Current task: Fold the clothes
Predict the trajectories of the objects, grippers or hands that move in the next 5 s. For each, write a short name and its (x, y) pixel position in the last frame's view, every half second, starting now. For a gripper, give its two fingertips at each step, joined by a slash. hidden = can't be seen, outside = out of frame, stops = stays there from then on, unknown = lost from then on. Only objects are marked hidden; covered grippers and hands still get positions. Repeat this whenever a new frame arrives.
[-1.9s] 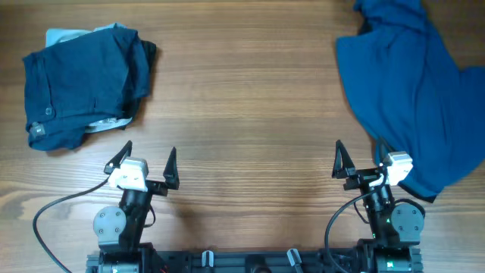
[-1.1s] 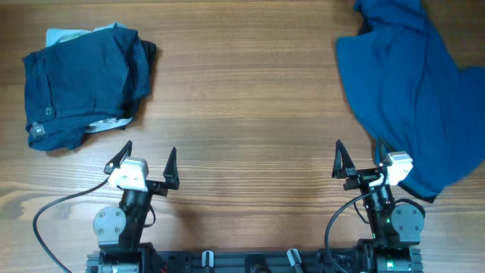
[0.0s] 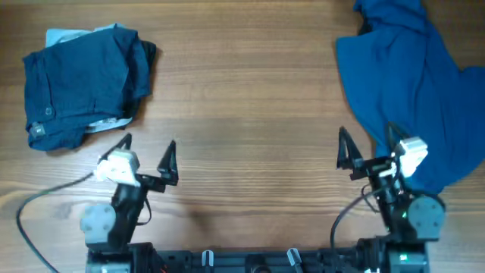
blue t-shirt: (413, 97) (413, 97) (413, 97) (413, 97) (413, 97) (413, 97) (413, 97) (413, 82) (318, 76) (279, 100) (277, 96)
robot's left gripper: (131, 135)/(172, 142) (185, 100)/(214, 103) (198, 103)/(225, 104) (225, 89)/(259, 98) (223, 90)/(257, 98) (217, 84)/(253, 92) (216, 84)/(252, 91) (212, 71)/(250, 79) (169, 73)/(211, 75) (167, 86)/(208, 87) (216, 106)/(249, 113)
robot's right gripper: (343, 128)/(384, 119) (319, 75)/(349, 68) (322, 90)/(352, 97) (400, 85)/(425, 112) (392, 104)/(403, 114) (399, 97)/(421, 110) (403, 100)/(406, 101) (408, 51)/(408, 52) (282, 20)/(282, 20) (295, 24)/(326, 30) (318, 64)/(350, 72)

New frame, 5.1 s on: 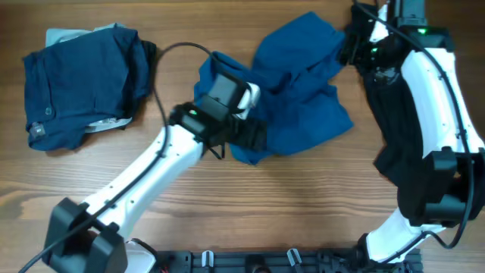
blue t-shirt: (277, 95) (277, 94) (267, 91) (255, 87) (242, 83) stops
robot's left gripper: (232, 122)/(263, 132) (245, 149)/(265, 168) (233, 114)/(233, 114) (125, 92)/(149, 88) (211, 139)/(236, 150) (201, 156)/(216, 163) (203, 145)/(219, 153) (206, 146)/(213, 150) (210, 143)/(210, 143) (199, 114)/(199, 114) (199, 119)/(199, 119)
robot's right gripper: (337, 56)/(368, 67) (352, 49)/(382, 62) (350, 49)/(380, 61) (339, 53)/(368, 64) (339, 52)/(368, 63) (339, 50)/(369, 60) (339, 51)/(369, 61) (339, 50)/(369, 61) (340, 41)/(369, 50) (320, 36)/(340, 42) (319, 44)/(340, 50)

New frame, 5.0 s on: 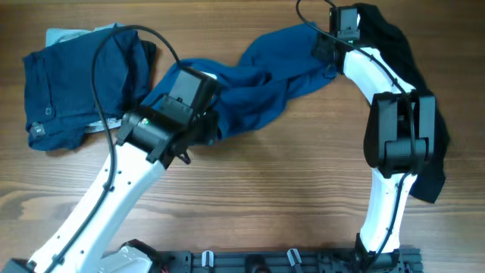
blue t-shirt: (241, 85) (241, 85) (241, 85) (242, 86) (242, 87) (242, 87) (249, 85) (253, 84) (242, 97) (250, 110) (254, 118)
robot's left gripper: (199, 119)/(199, 119) (200, 119)/(200, 120) (200, 120)/(200, 120) (201, 118)/(201, 118) (201, 118)/(201, 118) (201, 119)/(201, 119) (197, 107)/(198, 107) (104, 39)/(104, 39) (112, 42)/(112, 42) (120, 40)/(120, 40) (121, 39)/(121, 39)
robot's right gripper: (319, 44)/(340, 50) (328, 52)/(328, 52) (319, 47)/(336, 54) (342, 48)/(349, 52) (333, 47)/(357, 49) (326, 60)/(336, 59) (343, 42)/(344, 43) (435, 36)/(436, 36) (411, 81)/(412, 81) (411, 78)/(413, 79) (383, 117)/(391, 122)

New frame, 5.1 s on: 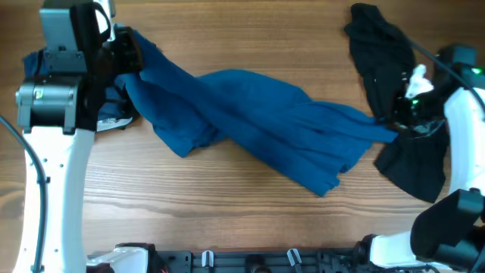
blue t-shirt: (254, 118) (254, 118) (251, 115) (239, 103) (243, 80) (248, 56) (254, 32) (255, 25) (257, 20) (252, 44) (272, 31)
robot's left gripper: (123, 38)/(123, 38) (125, 37)/(125, 37) (125, 39)/(125, 39) (118, 30)/(118, 30) (7, 64)/(7, 64) outside outside (133, 89)/(134, 89) outside outside outside
robot's right gripper: (377, 121)/(385, 125) (313, 177)/(327, 182) (320, 180)/(335, 189) (341, 115)/(342, 116) (440, 41)/(441, 42) outside outside (410, 75)/(410, 75) outside outside outside

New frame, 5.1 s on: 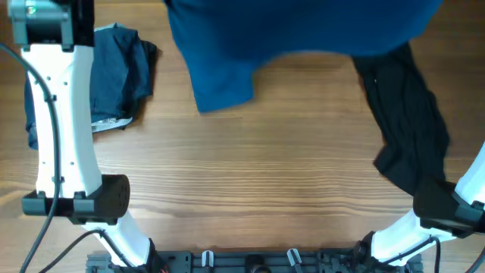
blue t-shirt: (280, 23) (299, 32) (288, 68) (277, 105) (284, 111) stops
robot's left gripper: outside outside (127, 30)/(127, 30) (147, 85)/(147, 85) (159, 103)/(159, 103) (174, 52)/(174, 52) (184, 48)/(184, 48) (183, 56)/(183, 56) (155, 76)/(165, 75) (137, 49)/(175, 48) outside/(239, 4)
robot's right gripper: outside outside (431, 32)/(431, 32) (407, 142)/(407, 143) (379, 188)/(380, 189) (384, 180)/(384, 181) (399, 163)/(400, 163) (398, 173)/(398, 173) (390, 171)/(398, 183) (402, 123)/(418, 143) (407, 105)/(427, 123)

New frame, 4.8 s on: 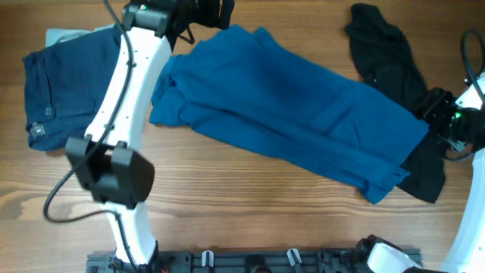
blue t-shirt: (286, 112) (286, 112) (286, 112) (275, 107) (263, 102) (256, 99) (251, 93) (243, 86) stops
robot's left gripper: outside/(233, 4) (222, 11)/(251, 23) (236, 43)/(243, 46) (188, 50)/(189, 50) (176, 9)/(199, 14) (170, 28)/(195, 33) (186, 31)/(187, 31) (194, 5)/(195, 5) (193, 13)/(195, 13) stops
robot's right gripper: (412, 103)/(432, 122) (407, 108)/(427, 126) (407, 107)/(427, 126) (405, 97)/(427, 115) (376, 96)/(398, 111) (376, 98)/(398, 113) (376, 87)/(398, 102) (361, 76)/(380, 85) (345, 76)/(358, 82) (351, 74)/(366, 81) (344, 76)/(356, 82)

